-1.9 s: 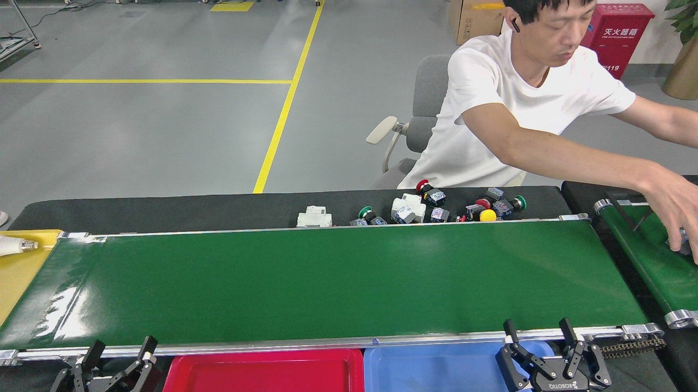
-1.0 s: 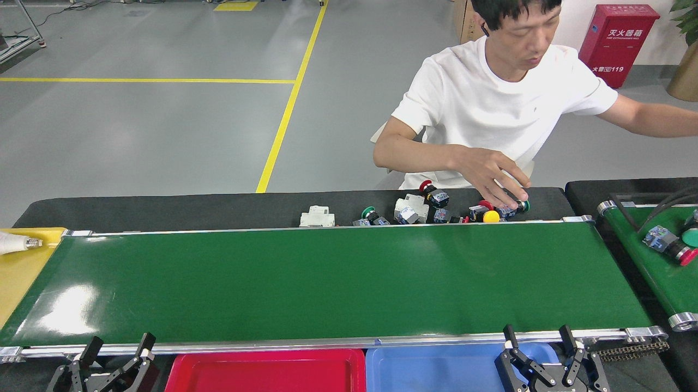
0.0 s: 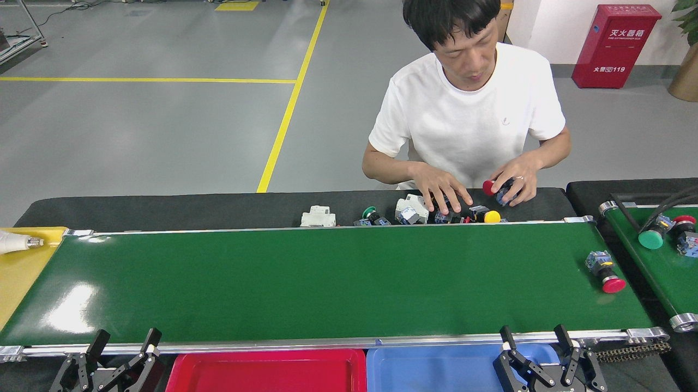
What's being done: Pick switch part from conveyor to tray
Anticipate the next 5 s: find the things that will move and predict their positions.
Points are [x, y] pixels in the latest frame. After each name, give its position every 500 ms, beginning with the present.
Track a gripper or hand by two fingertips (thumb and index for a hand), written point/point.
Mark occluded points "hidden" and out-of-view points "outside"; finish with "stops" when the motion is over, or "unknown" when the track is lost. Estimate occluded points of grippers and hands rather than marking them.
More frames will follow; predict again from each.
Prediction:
red push-button switch: [605, 271] [585, 275] [570, 279] [552, 282] [534, 282] [487, 296] [372, 368] hidden hidden hidden hidden
green push-button switch: [657, 232] [651, 244] [654, 255] [629, 263] [612, 270] [593, 272] [573, 273] [549, 272] [522, 269] [499, 268] [477, 267]
red push-button switch: [686, 235] [676, 242] [682, 253] [670, 265] [646, 280] [625, 283] [605, 285] [581, 284] [554, 282] [530, 281] [507, 280]
yellow push-button switch: hidden hidden [697, 249] [692, 261] [677, 271] [651, 279] [629, 281] [604, 280] [578, 278] [554, 277] [531, 276]
red push-button switch: [498, 191] hidden hidden hidden hidden [684, 271] [656, 288] [629, 289] [602, 287] [577, 285] [552, 284]
green push-button switch: [510, 198] hidden hidden hidden hidden hidden hidden [689, 281] [635, 278] [601, 279] [576, 279]
yellow push-button switch: [485, 215] [490, 216] [496, 218] [504, 220] [519, 219] [524, 218] [525, 219] [539, 211] hidden [687, 268] [646, 262]
red push-button switch: [452, 218] [456, 218] [464, 220] [474, 220] [498, 219] [516, 219] [531, 223] [548, 217] hidden hidden [684, 322]
green push-button switch: [411, 216] [415, 217] [421, 217] [445, 218] [473, 219] [500, 220] [515, 222] [549, 216] hidden hidden hidden
red push-button switch: [438, 198] [445, 201] [451, 203] [460, 209] [470, 214] [481, 215] [488, 214] [500, 197] [502, 200] [503, 201] [525, 196]
white circuit breaker: [411, 209] [416, 210] [423, 213] [438, 215] [461, 218] [477, 220] [481, 221] stops
white circuit breaker: [318, 218] [322, 217] [329, 217] [335, 216] [342, 216] [347, 216] [351, 216] stops
green push-button switch: [377, 218] [381, 218] [387, 218] [393, 218] [401, 218] [406, 219] stops
green push-button switch: hidden hidden hidden [420, 218] [428, 220] [435, 221] [441, 220] stops
red push-button switch: [362, 223] [366, 223] [372, 223] [378, 223] [385, 224] [390, 224] stops
hand on the left: [449, 201]/[471, 204] [454, 202]/[477, 206] [458, 195]/[448, 208] [469, 204]/[465, 219] [487, 208]/[492, 224] [499, 211]/[512, 225] [501, 211]/[506, 228] [514, 193]/[509, 211] [516, 199]/[510, 214] [518, 197]/[510, 213] [516, 189]/[510, 202]
hand on the right: [492, 179]/[494, 191] [692, 182]/[695, 189] [600, 172]/[624, 183] [483, 206]/[487, 216] [507, 208]/[510, 220] [516, 208]/[521, 227] [518, 207]/[521, 229] [530, 201]/[541, 222] [669, 245]/[675, 241] [591, 197]/[600, 207] [540, 181]/[540, 196]
robot's left gripper: [108, 334]/[156, 333] [119, 327]/[166, 327] [120, 319]/[166, 318] [130, 314]/[175, 313] [170, 316]/[216, 316] [173, 326]/[220, 328] [174, 320]/[221, 323] [179, 318]/[225, 318] [175, 317]/[222, 320] [161, 321]/[210, 324] [164, 323]/[212, 326]
robot's right gripper: [559, 328]/[509, 328] [575, 330]/[525, 328] [593, 313]/[543, 308] [585, 294]/[542, 289] [543, 288]/[534, 287] [501, 291]/[496, 292] [379, 364]/outside [394, 327]/[362, 361] [541, 293]/[495, 294] [580, 347]/[527, 344] [579, 328]/[526, 324]

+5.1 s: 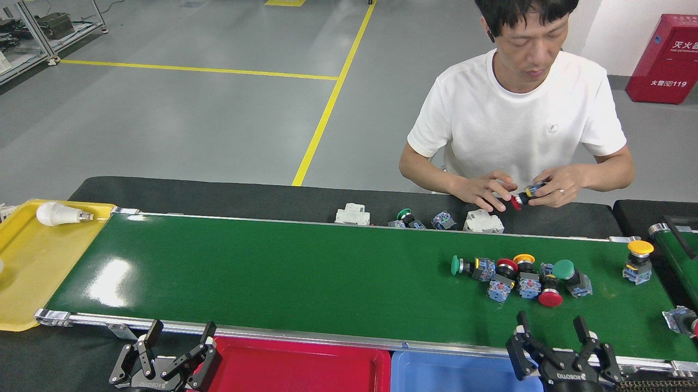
green push-button switch: [473, 267] [449, 265] [425, 263] [400, 260] [370, 259] [343, 258] [330, 253] [309, 265] [262, 313] [244, 374] [264, 389]
red push-button switch: [503, 280] [479, 271] [458, 257] [435, 253] [405, 250] [377, 248] [359, 244] [344, 238] [327, 236] [311, 235] [295, 232]
yellow push-button switch: [528, 275] [503, 272] [481, 266] [459, 264] [415, 307] [351, 375] [316, 390] [318, 390] [321, 390] [325, 390] [328, 390]
red push-button switch: [549, 284] [523, 274] [500, 258] [474, 250] [444, 246] [416, 244] [393, 243] [373, 243] [357, 243] [341, 242] [324, 239]
green push-button switch: [573, 279] [547, 274] [523, 266] [498, 261] [468, 258] [438, 256] [416, 255] [395, 254] [378, 254] [360, 254] [343, 251]
yellow push-button switch: [638, 261] [615, 263] [593, 264] [565, 261] [533, 256] [502, 254] [479, 254] [457, 253] [440, 253] [422, 252] [403, 250]
red push-button switch: [684, 322] [645, 348] [616, 346] [585, 341] [550, 335] [517, 331] [490, 329] [465, 329] [445, 330] [422, 328] [409, 323]
green push-button switch: hidden hidden [640, 284] [612, 281] [579, 276] [549, 272] [525, 271] [503, 271] [486, 272] [467, 273] [448, 273]
red push-button switch: [529, 195] [647, 186] hidden [692, 268] [670, 278] [630, 292] [592, 296] [569, 296] [553, 300] [533, 303] [511, 302]
white circuit breaker: [483, 222] [485, 223] [485, 223] [480, 221] [514, 219] [568, 226] [590, 256] [610, 284] [593, 288] [576, 292] [555, 291]
white circuit breaker: [353, 216] [354, 216] [354, 216] [352, 216] [346, 216] [341, 216] [341, 216] [344, 216] [349, 216] [370, 217] [408, 216]
green push-button switch: [411, 219] [413, 219] [413, 219] [412, 219] [424, 219] [442, 220] [442, 220] [449, 219] [470, 215] [545, 207] [603, 280]
green push-button switch: [443, 220] [444, 220] [445, 221] [441, 220] [432, 219] [425, 220] [425, 220] [441, 220] [481, 219] [561, 209] [645, 324]
red push-button switch: [396, 224] [397, 224] [398, 224] [396, 224] [389, 224] [385, 223] [385, 223] [387, 223] [393, 223] [410, 220] [445, 219]
hand on the left: [516, 187]/[510, 200] [503, 196]/[498, 209] [493, 194]/[487, 206] [467, 202]/[456, 210] [446, 215]/[433, 225] [442, 209]/[432, 222] [442, 209]/[432, 222] [428, 209]/[413, 219] [395, 209]/[365, 213] [419, 219]/[390, 225] [451, 211]/[428, 225]
hand on the right: [534, 181]/[532, 196] [639, 173]/[662, 174] outside [482, 203]/[484, 220] [503, 206]/[511, 223] [553, 212]/[576, 228] [567, 230]/[604, 249] [548, 232]/[587, 250] [465, 210]/[472, 223] [534, 193]/[553, 211] [549, 218]/[571, 235]
robot's left gripper: [164, 323]/[213, 326] [166, 323]/[215, 325] [214, 298]/[258, 309] [286, 273]/[326, 292] [309, 263]/[348, 280] [314, 256]/[354, 271] [319, 246]/[351, 257] [327, 242]/[341, 247] [257, 303]/[272, 310] [228, 357]/[267, 387] [215, 289]/[259, 301]
robot's right gripper: [577, 319]/[524, 314] [533, 289]/[485, 286] [507, 275]/[468, 274] [475, 263]/[460, 264] [428, 318]/[415, 326] [391, 363]/outside [460, 295]/[424, 315] [566, 329]/[515, 327] [523, 331]/[476, 338] [447, 317]/[409, 330] [410, 314]/[405, 316]

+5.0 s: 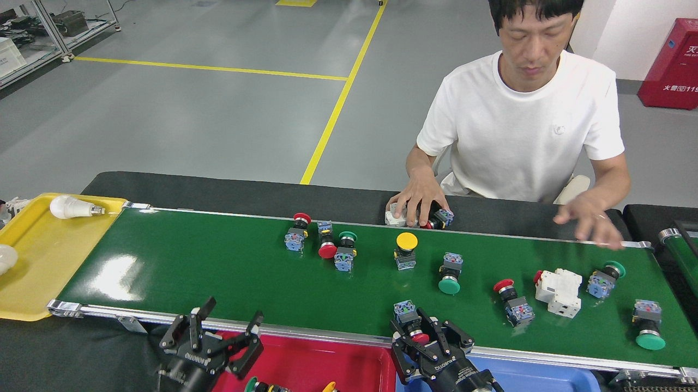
green push-button switch: [265, 389] [259, 390] [254, 390] [250, 390] [250, 390] [254, 389] stops
red push-button switch: [298, 232] [269, 232] [243, 231] [224, 229] [226, 241] [250, 317] [315, 370] [320, 368] [317, 368] stops
yellow push-button switch: [328, 390] [324, 390] [317, 391] [312, 391] [313, 391] [318, 391] [324, 391] [323, 391] [321, 391] hidden hidden
red push-button switch: [326, 240] [297, 238] [274, 234] [256, 230] [240, 232] [222, 234] [213, 229] [193, 228] [171, 228] [144, 228] [132, 224]
green push-button switch: [346, 252] [316, 250] [290, 248] [270, 245] [258, 246] [248, 251] [238, 245] [217, 243] [193, 243] [167, 241] [155, 238]
yellow push-button switch: [406, 250] [374, 249] [346, 247] [316, 246] [294, 245] [279, 243] [268, 239] [246, 237] [222, 237] [203, 235] [204, 234]
red push-button switch: [411, 322] [387, 340] [359, 385] [352, 385] [353, 386] [358, 387] stops
green push-button switch: [450, 273] [419, 269] [389, 266] [360, 265] [337, 264] [321, 263] [310, 260] [287, 258] [262, 257] [234, 256] [226, 255]
red push-button switch: [514, 303] [480, 297] [449, 293] [417, 290] [393, 290] [376, 289] [362, 287] [336, 285] [310, 283] [280, 281] [265, 279]
white circuit breaker: [558, 292] [524, 287] [493, 282] [462, 278] [440, 278] [424, 279] [410, 278] [386, 275] [359, 273] [329, 271] [314, 269]
white circuit breaker: [401, 216] [468, 220] [471, 213] [524, 231] [618, 274] [604, 279] [594, 284] [567, 281] [539, 278] [506, 273] [490, 273]
green push-button switch: [605, 280] [573, 276] [541, 271] [510, 266] [488, 266] [473, 267] [460, 269] [436, 266] [410, 263] [378, 260] [364, 259]
green push-button switch: [648, 324] [615, 318] [581, 311] [547, 307] [523, 306] [505, 308] [490, 305] [465, 298] [437, 300] [336, 383] [324, 389]
red push-button switch: [438, 219] [516, 221] [574, 234] [566, 266] [544, 266] [530, 269] [518, 272] [492, 269] [465, 267] [434, 264] [419, 262]
hand on the left: [448, 211]/[423, 225] [478, 209]/[467, 221] [476, 201]/[468, 218] [517, 205]/[520, 215] [594, 223]/[614, 219] outside outside outside outside outside outside
hand on the right: [556, 220]/[580, 237] [504, 207]/[508, 215] [554, 205]/[567, 211] [551, 187]/[561, 196] outside outside outside outside outside outside outside
robot's left gripper: [216, 299]/[260, 312] [216, 244]/[257, 247] [228, 234]/[268, 235] [228, 231]/[233, 232] [222, 238]/[225, 238] [245, 321]/[254, 326] [268, 348]/[304, 383] [202, 281]/[244, 284] [198, 252]/[238, 250] [207, 229]/[222, 229] [212, 227]/[213, 227]
robot's right gripper: [412, 314]/[404, 317] [386, 327]/[380, 332] [379, 340]/[351, 378] [483, 269]/[440, 275] [553, 346]/[500, 344] [540, 322]/[490, 319] [501, 303]/[459, 299] [472, 294]/[466, 294] [433, 299]/[427, 300] [377, 345]/[341, 375] [485, 280]/[440, 282]

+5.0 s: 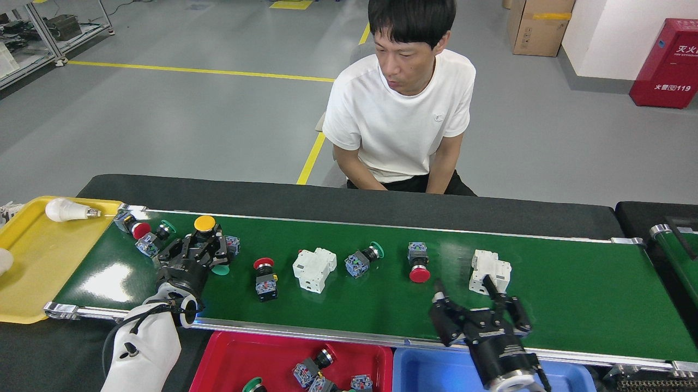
red push-button switch: [132, 224] [108, 222] [90, 217] [97, 213] [93, 214] [79, 221] [57, 232] [49, 236] [60, 230] [71, 225] [71, 231]
green push-button switch: [155, 238] [133, 237] [126, 230] [105, 233] [89, 237] [73, 244] [52, 256] [42, 260] [53, 253] [64, 246] [65, 245]
yellow push-button switch: [204, 234] [230, 279] [269, 356] [288, 359] [292, 361] [284, 363] [274, 366] [270, 368] [276, 368] [283, 366] [284, 367]
green push-button switch: [226, 255] [200, 253] [189, 247] [174, 242] [151, 242] [117, 246] [77, 256] [48, 267] [49, 266] [60, 260] [61, 259]
red push-button switch: [265, 279] [239, 277] [226, 271] [209, 266] [185, 265] [150, 261] [122, 259] [131, 258] [174, 281] [223, 344] [238, 367]
white circuit breaker: [314, 269] [289, 267] [276, 264] [258, 260] [234, 258] [203, 257] [171, 257] [152, 253] [151, 246] [142, 241] [123, 240]
white circuit breaker: [490, 273] [464, 270] [450, 270] [427, 265] [452, 283] [500, 325] [517, 361] [520, 381] [523, 386] [529, 388] [530, 388]
green push-button switch: [364, 259] [339, 257] [325, 255] [307, 252] [283, 250] [251, 250] [215, 255] [188, 256] [178, 251] [165, 247] [145, 246]
red push-button switch: [419, 262] [394, 260] [379, 259] [360, 256] [335, 254] [302, 253] [266, 255] [239, 257] [226, 253] [213, 249] [192, 247]
hand on the left: outside outside outside outside outside outside outside outside outside [126, 179]/[103, 184] [83, 225]/[51, 228]
robot's left gripper: [212, 227]/[213, 227] [242, 258]/[246, 260] [257, 335]/[294, 364] [188, 313]/[231, 326] [159, 286]/[203, 287] [141, 267]/[183, 264] [127, 269]/[131, 268] [133, 251]/[134, 251] [183, 316]/[186, 318] [223, 361]/outside [153, 329]/[199, 332]
robot's right gripper: [484, 280]/[440, 283] [552, 314]/[500, 308] [472, 274]/[428, 274] [431, 268]/[421, 269] [449, 279]/[438, 284] [525, 325]/[514, 332] [525, 362]/[514, 369] [554, 379]/outside [591, 351]/[562, 356] [609, 294]/[573, 300] [594, 286]/[551, 283]

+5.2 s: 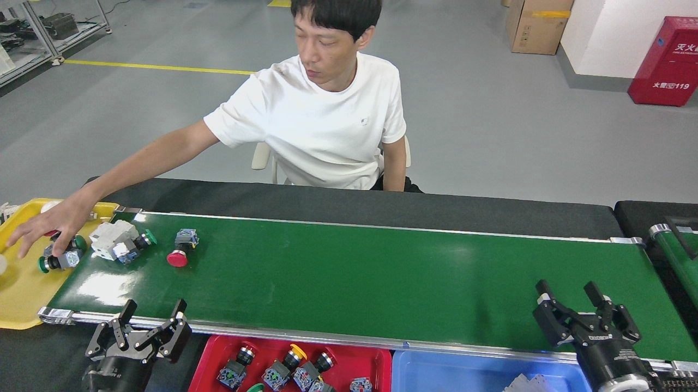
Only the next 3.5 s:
red push-button switch: [313, 368] [307, 369] [297, 371] stops
red push-button switch: [68, 236] [51, 243] [38, 242] hidden hidden [37, 248] stops
green push-button switch: [63, 246] [47, 254] [33, 259] hidden hidden [27, 269] stops
yellow push-button switch: [284, 367] [278, 368] [267, 370] [259, 372] [263, 372] [266, 372] [268, 372] [263, 373]
red push-button switch: [361, 387] [355, 387] [345, 387] stops
green push-button switch: [59, 260] [48, 266] [38, 268] hidden hidden [9, 305] stops
red push-button switch: [237, 367] [229, 369] [219, 373] [211, 376] [213, 376] [214, 375] [214, 373] [208, 375]
white circuit breaker: [113, 240] [81, 245] [42, 260] [11, 277] stops
white circuit breaker: [529, 388] [522, 385] [509, 381] [497, 380] [498, 381] [501, 383] [505, 384] [501, 381]
green push-button switch: [135, 246] [103, 250] [64, 261] [33, 274] [28, 278] [20, 286] stops
green push-button switch: [322, 390] [316, 390] [306, 390] stops
red push-button switch: [182, 247] [151, 251] [122, 255] [118, 262] [155, 298] [213, 378] [230, 390] [224, 391]
hand on the left: [57, 254]/[20, 256] [51, 261]/[16, 269] [25, 259]/[10, 269] [30, 263]/[2, 268] [33, 269]/[2, 272] [28, 285]/[1, 278] [36, 281]/[2, 277] [30, 277]/[1, 274]
robot's left gripper: [138, 303]/[184, 303] [132, 260]/[176, 256] [119, 250]/[136, 248] [123, 254]/[125, 254] [158, 300]/[162, 301] [196, 377]/outside [184, 373]/outside [100, 356]/[148, 354]
robot's right gripper: [588, 286]/[544, 284] [574, 297]/[530, 299] [563, 302]/[513, 303] [540, 309]/[490, 311] [542, 314]/[492, 315] [537, 313]/[488, 316] [546, 308]/[497, 312] [567, 327]/[517, 328]

